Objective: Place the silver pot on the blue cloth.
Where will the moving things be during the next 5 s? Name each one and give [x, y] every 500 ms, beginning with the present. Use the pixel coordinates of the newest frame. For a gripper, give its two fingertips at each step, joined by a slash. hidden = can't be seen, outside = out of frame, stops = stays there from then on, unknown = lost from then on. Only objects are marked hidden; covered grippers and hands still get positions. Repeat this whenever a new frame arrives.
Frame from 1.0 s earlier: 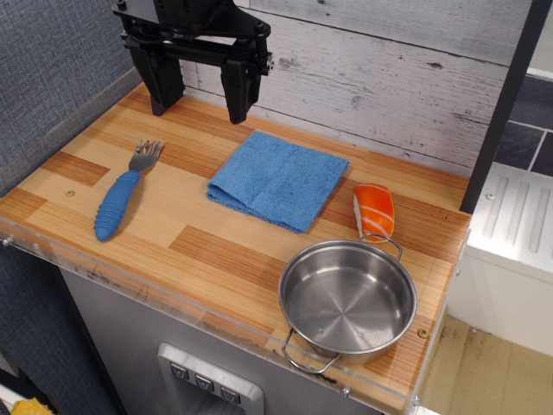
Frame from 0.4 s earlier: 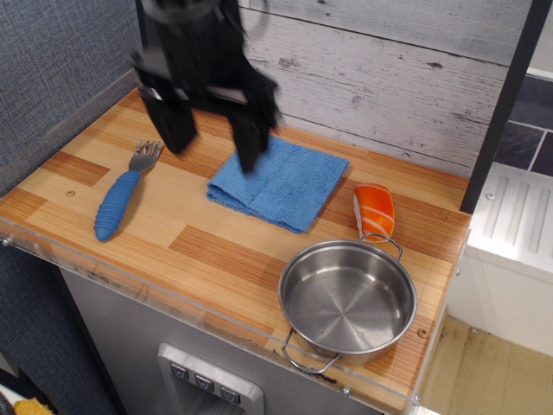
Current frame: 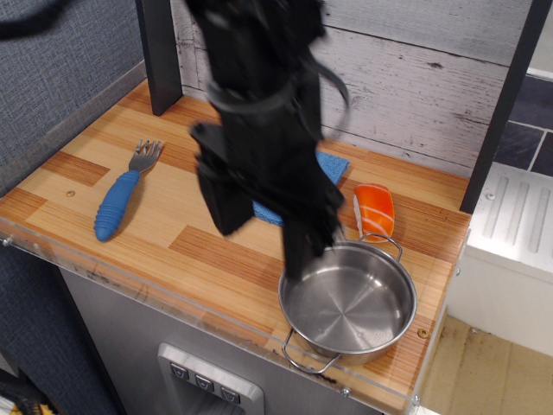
black robot gripper: [226, 233]/[295, 278] [209, 221]/[275, 261] [224, 223]/[290, 251] [243, 223]/[296, 252] [257, 220]/[299, 252] [278, 211]/[324, 250] [280, 252]/[320, 290] [298, 215]/[317, 235] [325, 135]/[334, 140] [290, 183]/[317, 204] [273, 215]/[312, 250]

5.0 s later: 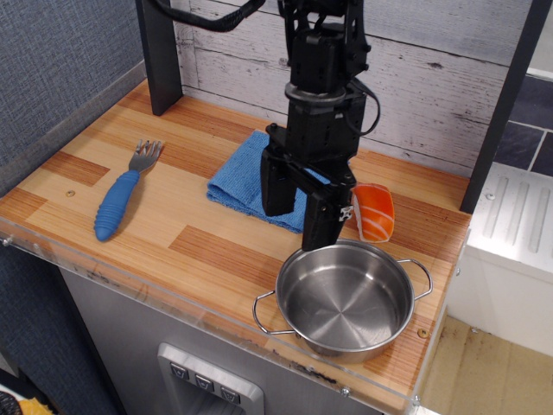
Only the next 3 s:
silver pot: [344, 301] [344, 300] [342, 297] [339, 222] [335, 147] [282, 172] [286, 161]
black robot gripper: [273, 215]/[312, 250] [274, 237]/[307, 268] [290, 259]/[305, 271] [280, 198]/[292, 207] [270, 137]/[279, 142] [222, 163]/[234, 168] [227, 155]/[239, 159]

